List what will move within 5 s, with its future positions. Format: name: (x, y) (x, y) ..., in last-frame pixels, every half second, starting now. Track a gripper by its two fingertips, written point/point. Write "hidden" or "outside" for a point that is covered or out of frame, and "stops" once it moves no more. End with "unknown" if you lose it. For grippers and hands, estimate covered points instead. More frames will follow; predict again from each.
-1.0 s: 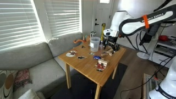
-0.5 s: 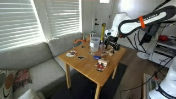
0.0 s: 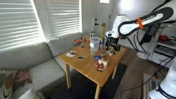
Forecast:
light wooden block: (109, 53) (109, 53) (109, 53) (109, 53) (109, 53) (109, 54) (109, 54) (108, 56) (108, 58) stops
gripper: (107, 50)/(114, 54) (107, 50)/(114, 54) (107, 51)/(113, 55) (107, 52)/(113, 55) (107, 52)/(112, 56) (106, 52)/(112, 55) (105, 53)/(113, 56) (104, 55)/(112, 58) (104, 57)/(112, 60) stops

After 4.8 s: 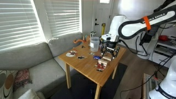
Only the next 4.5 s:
gripper: (103, 57)/(111, 60) (103, 58)/(111, 61) (102, 58)/(110, 61) (102, 58)/(110, 61) (102, 58)/(110, 61) (102, 58)/(110, 62) (101, 56)/(110, 60) (100, 51)/(109, 56) (100, 47)/(106, 53) (101, 47)/(105, 53)

